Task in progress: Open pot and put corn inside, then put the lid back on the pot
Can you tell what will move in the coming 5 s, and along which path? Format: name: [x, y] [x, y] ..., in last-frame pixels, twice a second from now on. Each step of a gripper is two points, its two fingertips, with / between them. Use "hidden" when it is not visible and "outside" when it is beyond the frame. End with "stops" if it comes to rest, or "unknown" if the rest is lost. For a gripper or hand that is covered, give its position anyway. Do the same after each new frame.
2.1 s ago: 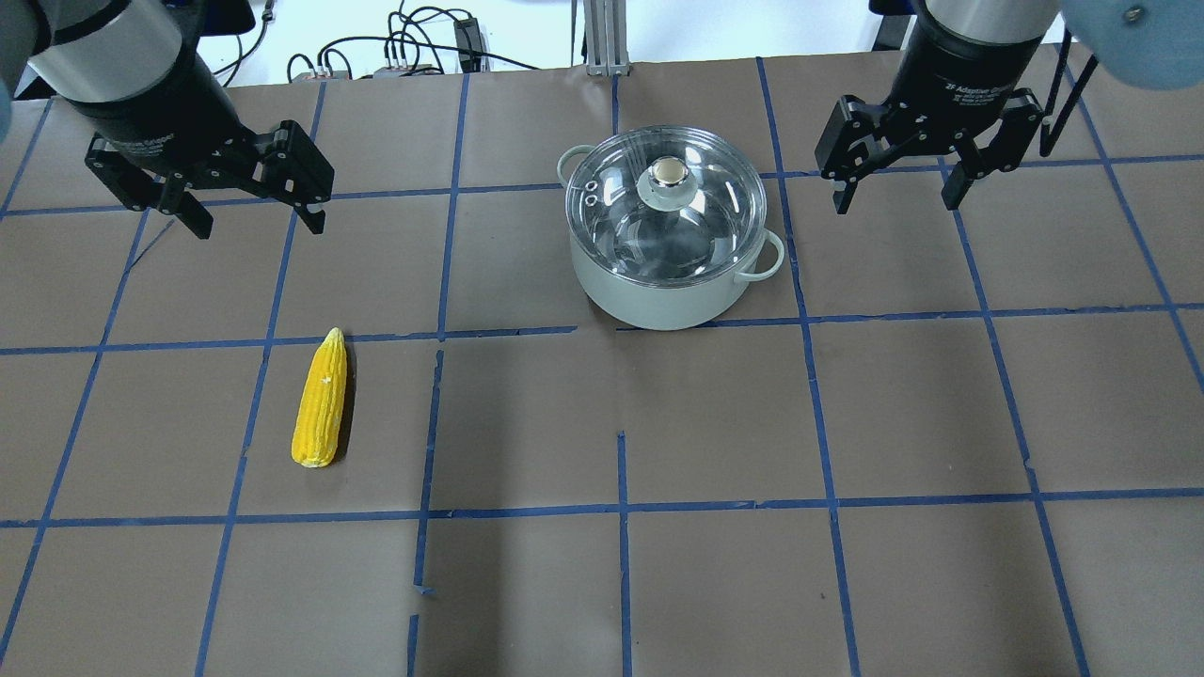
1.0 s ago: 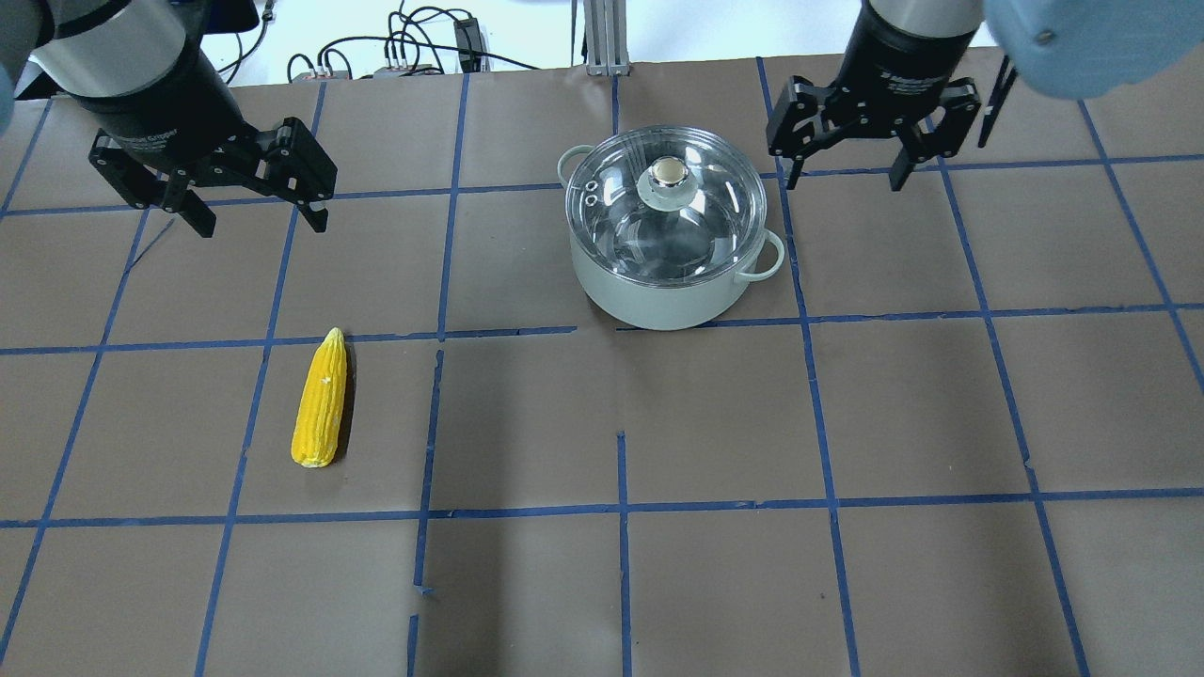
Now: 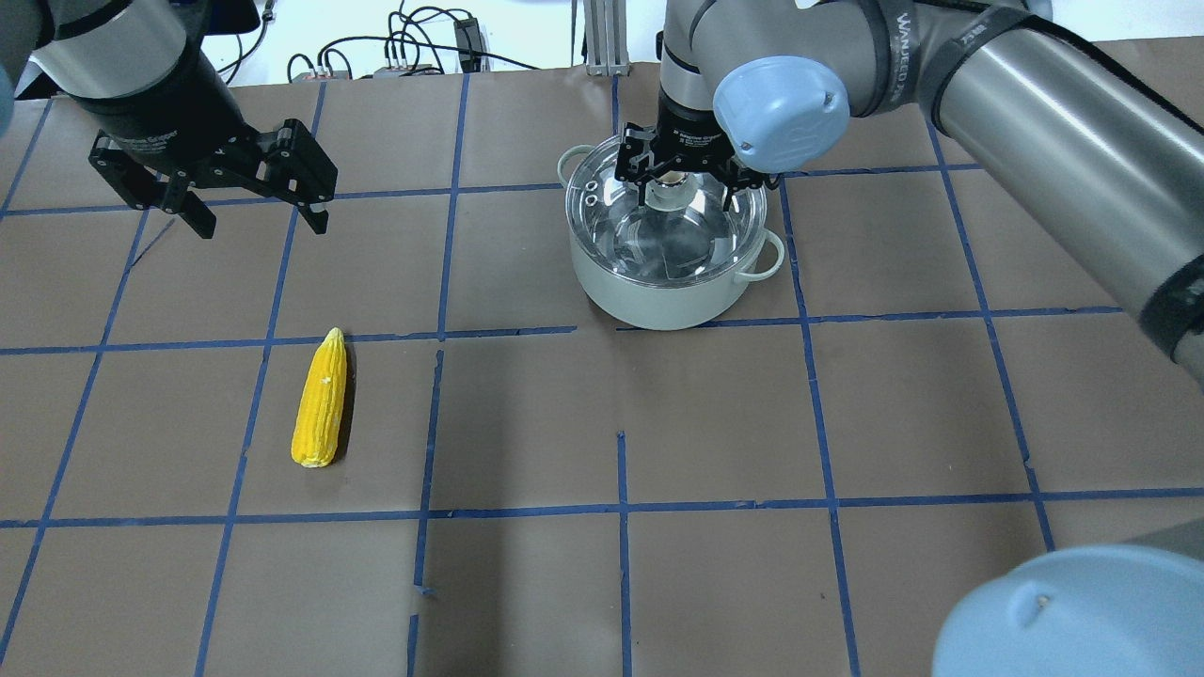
glass pot lid: [666, 203] [666, 203] [666, 203] [666, 203] [668, 203] [687, 183] [743, 180] [825, 199] [903, 219] stops
robot's left gripper: [216, 229]/[319, 224] [216, 230]/[320, 225] [219, 236]/[322, 231] [219, 238]/[322, 233] [217, 235]/[320, 230] [213, 230]/[317, 225] [220, 249]/[321, 247] [220, 307]/[308, 304] [265, 350]/[338, 346] [289, 375]/[354, 373] [286, 401]/[351, 397]
robot's right gripper: [646, 199]/[722, 205] [641, 188]/[715, 194] [641, 188]/[713, 193] [644, 183]/[701, 187] [651, 182]/[691, 185] [660, 165]/[702, 167] [739, 109]/[789, 112] [858, 116]/[913, 117] [885, 184]/[940, 185] stops

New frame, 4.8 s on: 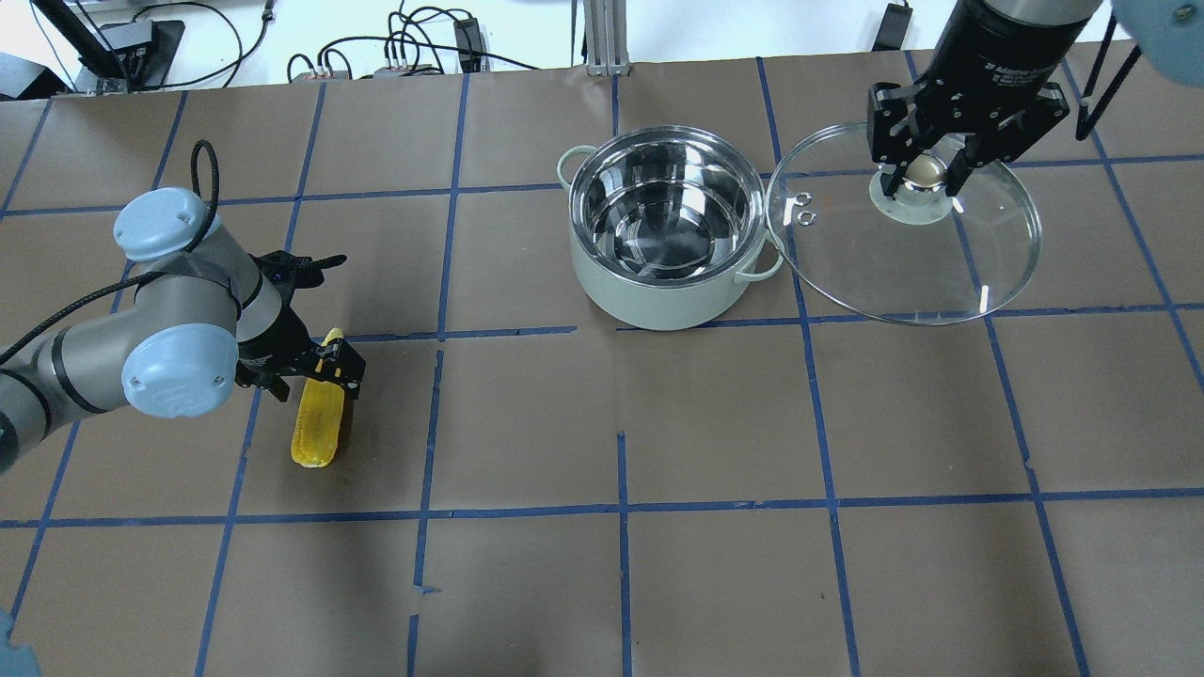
glass pot lid: [905, 222] [910, 220] [914, 222] [911, 217] [909, 214] [909, 214] [909, 214] [909, 214] [909, 214] [905, 204] [814, 198]
yellow corn cob: [320, 401] [320, 401] [323, 387] [345, 308] [403, 231] [522, 192] [597, 182] [630, 200] [654, 222] [671, 229] [670, 229]
robot's left gripper: [285, 390]/[350, 387] [292, 410]/[353, 406] [309, 400]/[337, 399] [318, 332]/[338, 331] [395, 234]/[416, 231] [518, 175]/[540, 170] [588, 180]/[609, 177] [617, 191]/[637, 190] [613, 201]/[665, 198] [549, 171]/[621, 166] [377, 181]/[458, 177]
robot's right gripper: [888, 190]/[941, 190] [893, 188]/[947, 188] [899, 188]/[953, 189] [896, 184]/[949, 185] [894, 183]/[946, 183] [894, 183]/[947, 183] [894, 183]/[947, 183] [894, 183]/[946, 183] [894, 182]/[947, 183] [890, 173]/[943, 173] [802, 170]/[852, 169]

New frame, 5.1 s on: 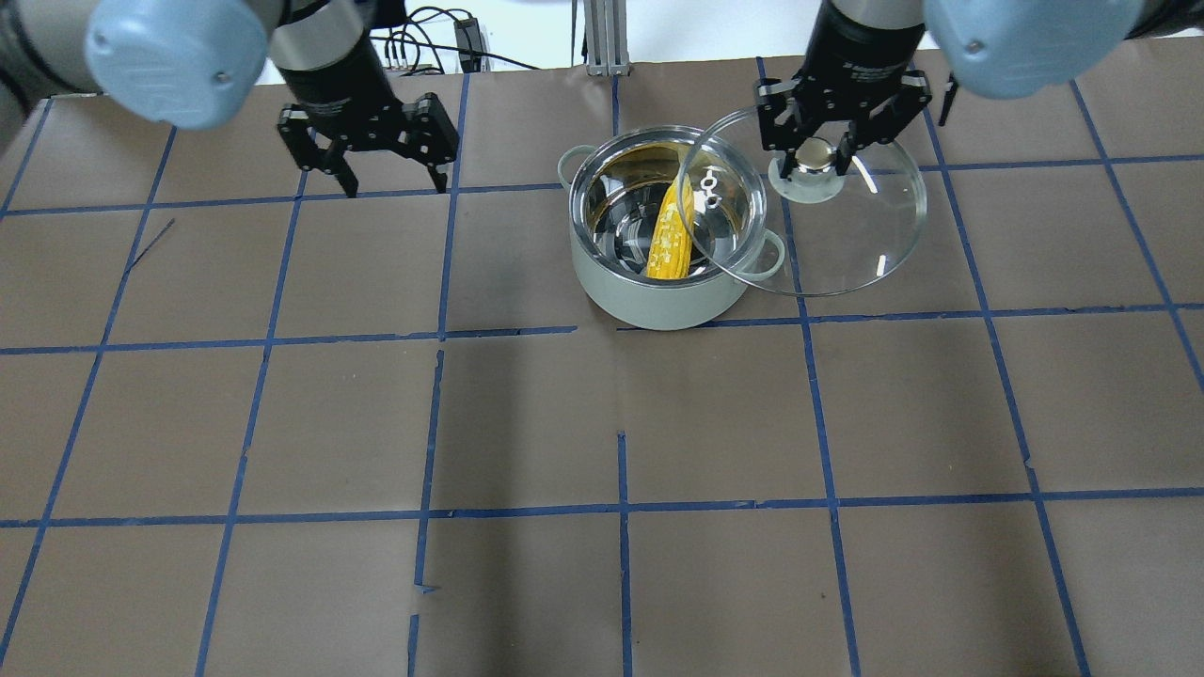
glass pot lid: [801, 197] [699, 194] [667, 204] stops
robot's left gripper: [351, 188]/[433, 183] [247, 197]/[347, 190] [252, 196]/[354, 191] [238, 187]/[339, 180] stops
robot's right gripper: [781, 172]/[830, 170] [680, 169]/[722, 166] [646, 187]/[686, 183] [645, 188]/[684, 184] [648, 185]/[687, 181] stops

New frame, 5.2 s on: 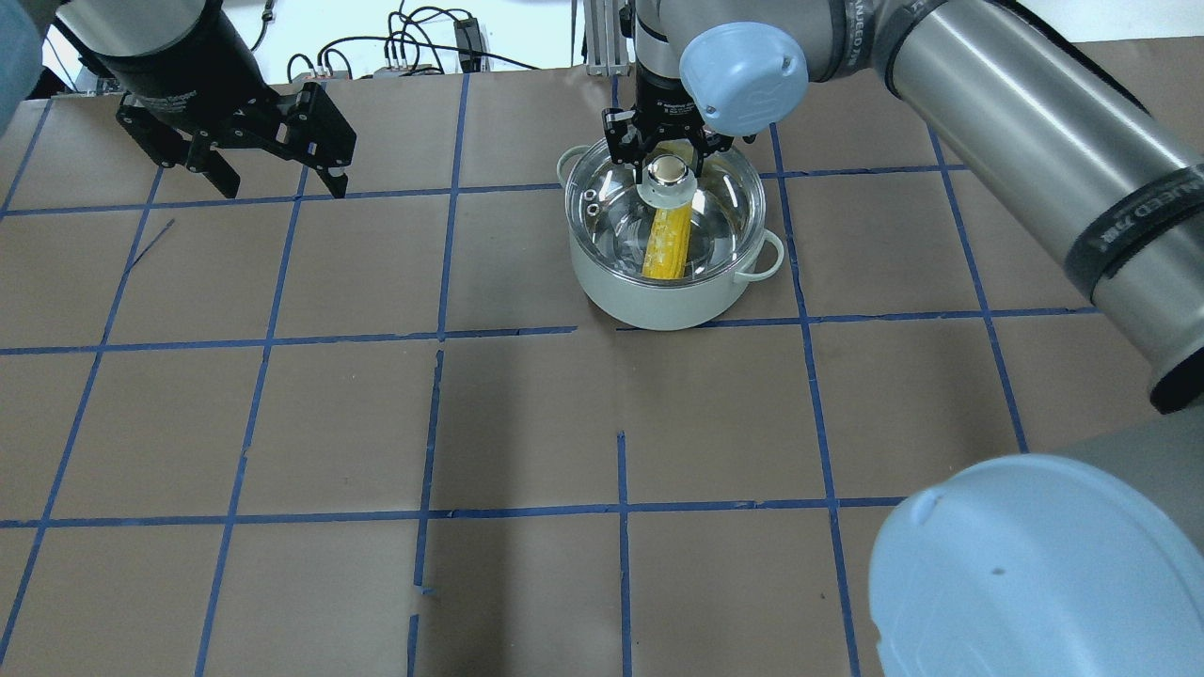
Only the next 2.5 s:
robot's right gripper: [642, 178]/[694, 172] [644, 177]/[693, 172] [654, 176]/[693, 172] [648, 175]/[700, 169] [659, 128]/[722, 122] [748, 127]/[840, 123]

